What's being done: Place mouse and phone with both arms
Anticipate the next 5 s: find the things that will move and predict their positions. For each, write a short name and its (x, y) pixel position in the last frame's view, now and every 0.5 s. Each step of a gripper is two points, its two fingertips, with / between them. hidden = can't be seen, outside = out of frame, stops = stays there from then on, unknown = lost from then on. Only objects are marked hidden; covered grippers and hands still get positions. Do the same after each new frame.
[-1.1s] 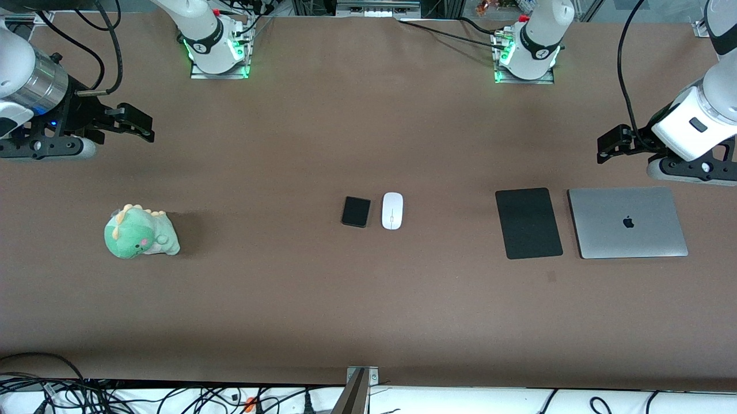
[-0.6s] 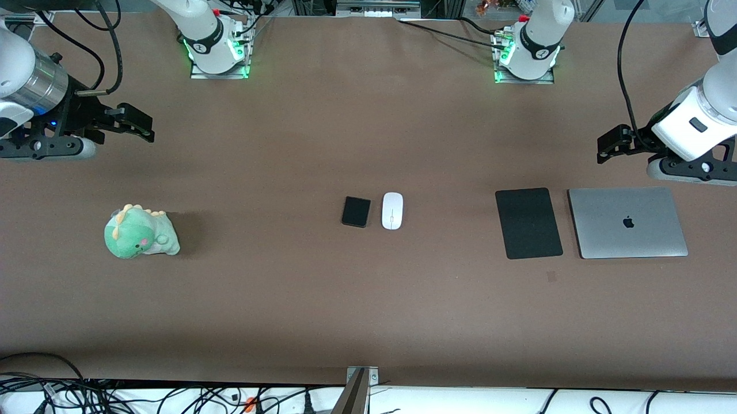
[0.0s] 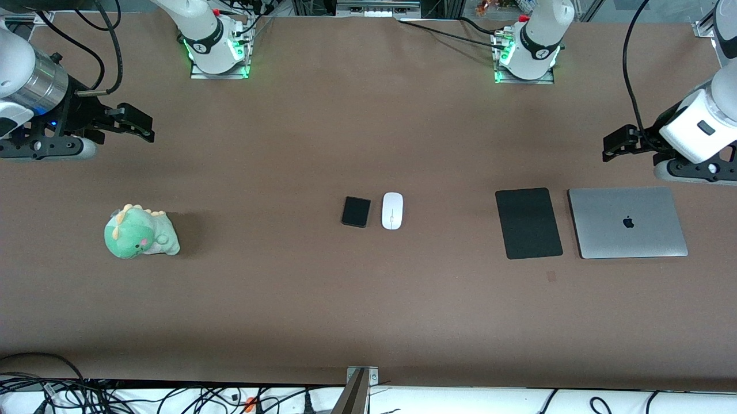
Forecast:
white computer mouse: (393, 210) (393, 210) (393, 210) (393, 210) (393, 210) hidden hidden (530, 228) stops
robot's left gripper: (604, 157)/(650, 161) (530, 187)/(569, 195) (419, 217)/(452, 223) (379, 208)/(409, 213) (377, 208)/(405, 211) (398, 213)/(417, 215) (490, 228)/(511, 229) (519, 229)/(538, 232) (516, 227)/(543, 232) (540, 218)/(575, 224) (584, 191)/(629, 198)
robot's right gripper: (106, 140)/(151, 138) (106, 140)/(151, 138) (106, 140)/(151, 138) (106, 140)/(151, 138) (106, 143)/(152, 141) (114, 154)/(159, 151) (176, 164)/(218, 160) (285, 196)/(320, 199) (331, 205)/(360, 212) (341, 204)/(369, 211) (346, 203)/(373, 209)

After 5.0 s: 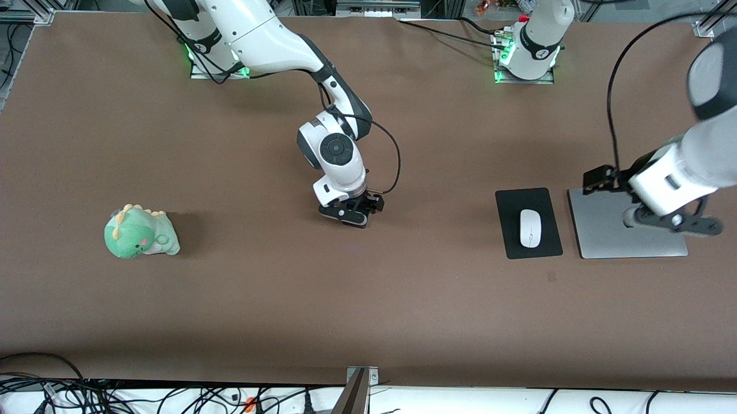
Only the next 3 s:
small black phone: (356, 212) (356, 212) (344, 216) (287, 237) (238, 244) (230, 243) (230, 243)
robot's left gripper: (585, 190)/(630, 198) (599, 154)/(645, 160) stops
robot's right gripper: (346, 203)/(373, 209) (348, 205)/(371, 210) (335, 211)/(359, 215) (272, 233)/(298, 233) (221, 240)/(245, 236) (216, 239)/(241, 236) (209, 239)/(241, 236)

